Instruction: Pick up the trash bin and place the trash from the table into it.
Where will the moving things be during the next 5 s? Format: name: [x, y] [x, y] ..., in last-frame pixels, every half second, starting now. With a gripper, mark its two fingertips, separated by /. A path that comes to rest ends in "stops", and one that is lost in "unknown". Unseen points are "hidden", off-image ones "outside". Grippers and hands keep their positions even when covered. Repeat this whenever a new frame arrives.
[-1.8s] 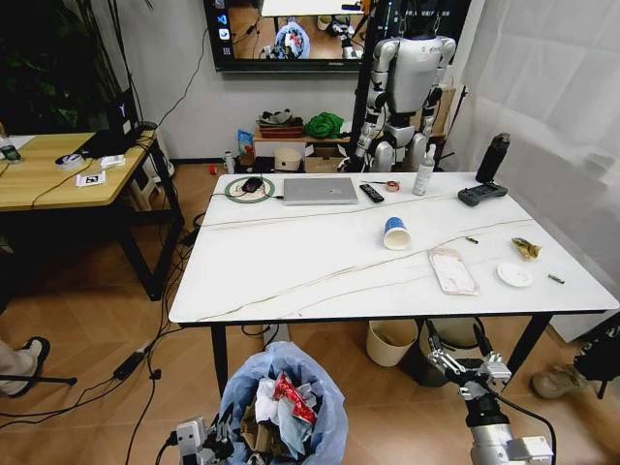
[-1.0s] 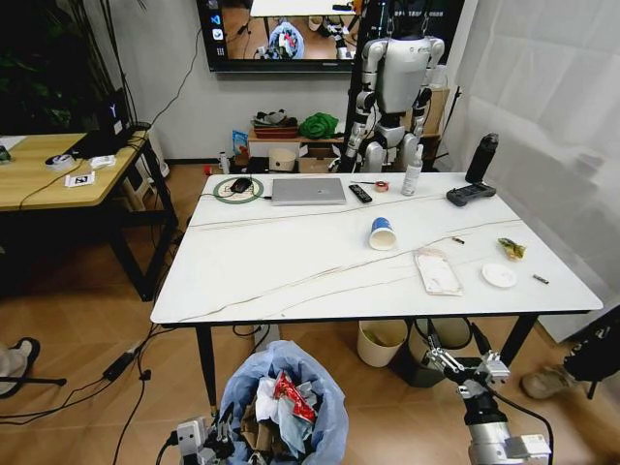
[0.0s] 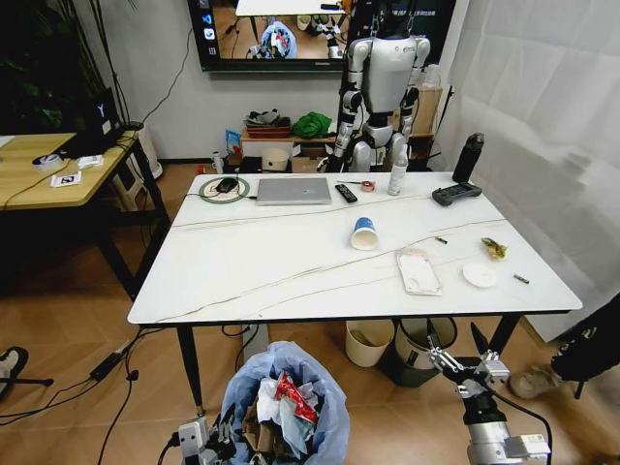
blue and white paper cup: [364, 233] [356, 233] [349, 233] [345, 233] [340, 233] stops
flat white plastic package: [418, 271] [409, 272] [401, 272] [397, 272] [392, 272] stops
small battery: [521, 279] [511, 279] [504, 279] [499, 279] [495, 279] stops
robot's right gripper: [469, 325]/[432, 324] [470, 325]/[432, 324] [469, 325]/[431, 324] [469, 325]/[431, 324] [475, 328]/[436, 327] [472, 322]/[432, 321] [457, 303]/[417, 304] [443, 288]/[407, 290] [421, 263]/[389, 270] [412, 249]/[381, 254] [378, 242]/[350, 247]

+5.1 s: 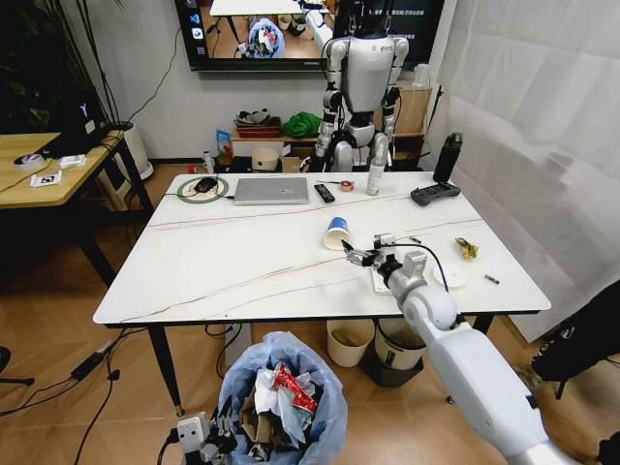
blue and white paper cup: [337, 233] [337, 233] [337, 233] [337, 233] [337, 233] [337, 233] [338, 232] [352, 231] [331, 286] [298, 363] [289, 392]
robot's left gripper: [228, 399]/[228, 399] [227, 396]/[228, 396] [227, 395]/[227, 395] [227, 395]/[227, 395] [228, 395]/[228, 395] [228, 395]/[228, 395] [227, 394]/[227, 394] [234, 392]/[234, 392] [237, 388]/[237, 388] stops
robot's right gripper: [374, 238]/[346, 243] [359, 228]/[332, 233] [356, 234]/[330, 239] [359, 234]/[333, 238] [363, 232]/[340, 236] [355, 234]/[345, 235] [351, 234]/[351, 234] [364, 233]/[364, 233] [354, 287]/[354, 287] [323, 370]/[323, 371] [313, 391]/[313, 391]

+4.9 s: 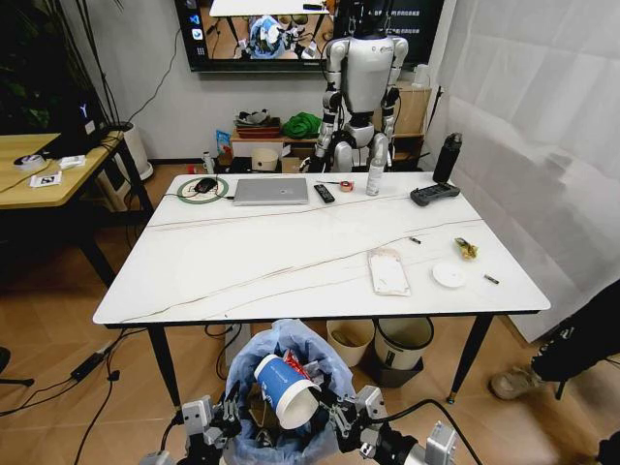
trash bin with blue liner: [289, 393] [289, 393] [288, 394] [288, 400] [288, 406] [287, 403] [286, 400] stops
blue and white paper cup: [287, 390] [296, 399] [300, 403] [301, 417] [300, 425] [299, 420] [298, 417] stops
flat white plastic package: [388, 272] [388, 272] [388, 272] [388, 272] [388, 272] [388, 272] [388, 272] [389, 272] [390, 271] [383, 270] [365, 260]
robot's left gripper: [236, 385]/[236, 384] [236, 386]/[236, 386] [234, 385]/[234, 385] [235, 392]/[235, 392] [234, 406]/[234, 406] [232, 401]/[232, 401] [232, 398]/[232, 398] stops
robot's right gripper: [314, 390]/[314, 390] [327, 385]/[313, 397] [349, 376]/[317, 403] [355, 348]/[321, 371] [388, 289]/[354, 299] [395, 264]/[364, 272] [396, 277]/[367, 285] [397, 277]/[370, 284] [393, 280]/[381, 284] [390, 284]/[390, 284] [383, 270]/[382, 270]

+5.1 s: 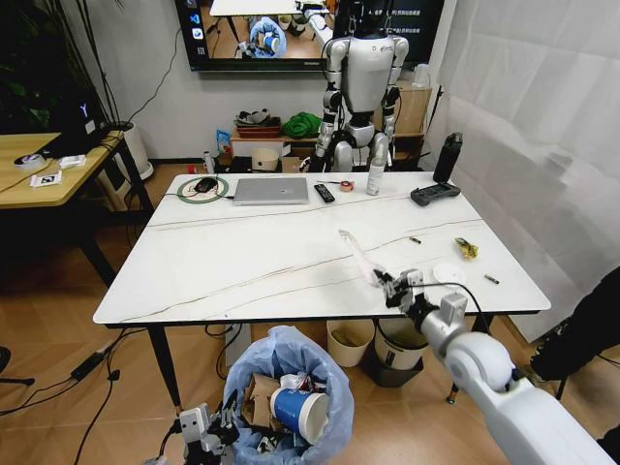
flat white plastic package: [361, 258] [303, 282] [275, 334] [263, 357] [261, 372] [263, 388] [270, 399] [278, 410] [284, 417] [283, 412] [282, 407]
robot's right gripper: [379, 271]/[379, 271] [328, 297]/[327, 298] [303, 347]/[303, 347] [297, 363]/[297, 363] [298, 376]/[298, 376] [300, 390]/[300, 390] [297, 383]/[296, 383] [303, 368]/[295, 393] [311, 356]/[296, 406] [315, 353]/[298, 401] [315, 352]/[290, 387]

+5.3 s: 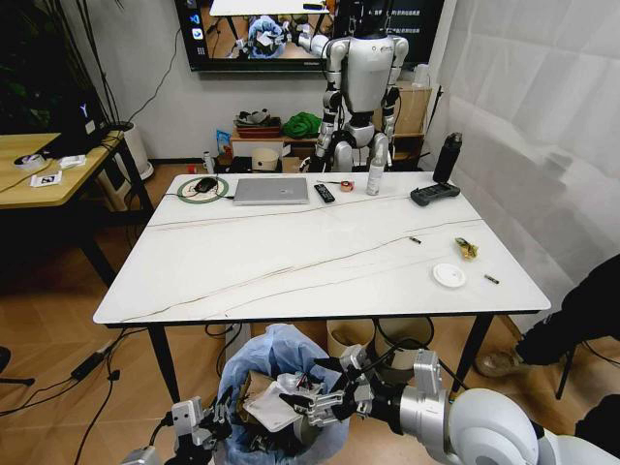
trash bin with blue liner: [284, 396] [284, 396] [285, 396] [283, 396] [282, 396] [284, 398] [282, 400] [285, 406] [286, 410] stops
flat white plastic package: [282, 404] [274, 387] [270, 378] [279, 399] [281, 406] [281, 410] [279, 414] [282, 420] stops
small battery: [491, 279] [491, 279] [491, 279] [491, 279] [491, 279] [491, 279] [491, 279] [491, 279] [486, 279] [476, 280] [467, 280]
robot's left gripper: [229, 390]/[229, 390] [230, 390]/[230, 390] [230, 389]/[230, 389] [230, 388]/[230, 388] [228, 388]/[228, 388] [230, 389]/[230, 389] [229, 388]/[229, 388] [234, 396]/[235, 396] [234, 401]/[234, 401] stops
robot's right gripper: [314, 363]/[287, 394] [308, 359]/[278, 383] [305, 344]/[274, 364] [316, 374]/[286, 397] [319, 367]/[288, 391] [378, 292]/[343, 300] [451, 286]/[414, 281] [480, 323]/[437, 320] [495, 333]/[450, 334] [487, 335]/[446, 336] [481, 335]/[440, 336]

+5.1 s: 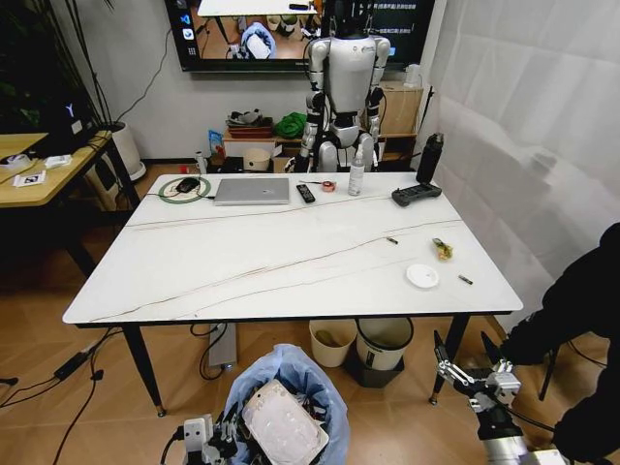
small battery: [465, 280] [446, 279] [433, 279] [429, 279] [426, 279] [426, 279] [426, 279] [426, 279] [420, 275] [406, 266] [391, 257]
robot's right gripper: [480, 335]/[440, 336] [479, 335]/[439, 336] [472, 334]/[433, 336] [462, 316]/[430, 322] [464, 281]/[430, 285] [446, 265]/[418, 270] [440, 274]/[413, 279] [433, 279]/[411, 283] [429, 282]/[421, 284] [421, 288]/[421, 288] [409, 255]/[409, 255]

